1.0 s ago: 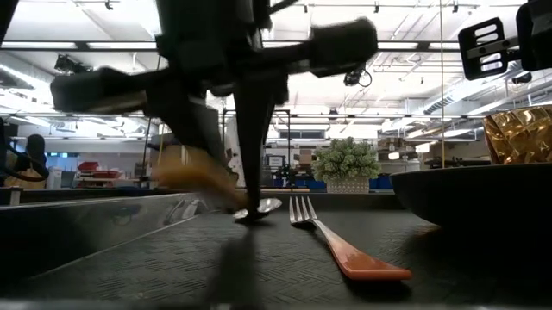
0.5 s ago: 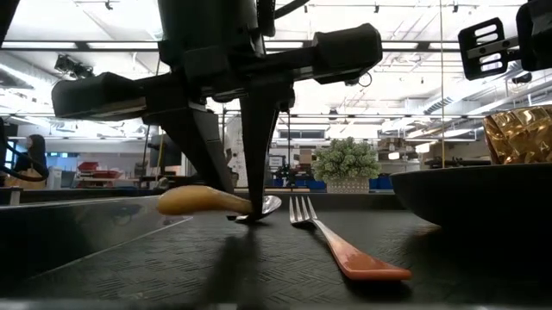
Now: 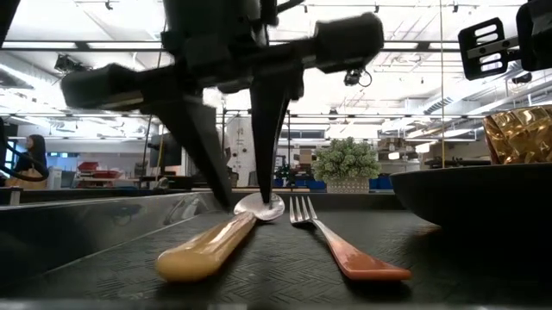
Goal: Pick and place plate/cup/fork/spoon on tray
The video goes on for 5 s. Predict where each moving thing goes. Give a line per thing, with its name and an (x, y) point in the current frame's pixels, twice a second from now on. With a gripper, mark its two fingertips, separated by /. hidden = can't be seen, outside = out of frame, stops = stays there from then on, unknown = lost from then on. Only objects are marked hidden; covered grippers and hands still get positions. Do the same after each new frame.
robot's left gripper: (233, 208)/(267, 202) (314, 96)/(334, 91) (362, 50)/(371, 54) (357, 42)/(361, 46) (335, 41)/(336, 42) (320, 90)/(320, 91) (279, 83)/(279, 84) (229, 81)/(228, 81) (189, 62)/(189, 62) (165, 68)/(164, 67) (156, 68)/(156, 66)
robot's right gripper: (538, 41)/(538, 41) (501, 38)/(501, 38) (395, 28)/(395, 28) (414, 51)/(414, 51) (422, 39)/(422, 39) (425, 69)/(425, 69) (443, 56)/(443, 56) (448, 36)/(448, 36) (431, 49)/(431, 49) stops

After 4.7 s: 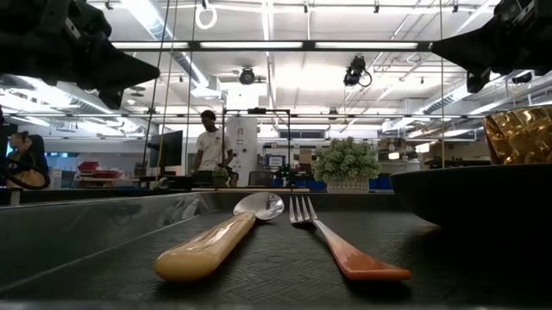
robot's left gripper: (160, 72)/(160, 71) (155, 68)/(154, 67) (152, 90)/(152, 90) (147, 84)/(147, 83) stops
robot's right gripper: (432, 48)/(431, 49) (432, 48)/(431, 49) (432, 48)/(431, 49) (431, 67)/(431, 67) stops

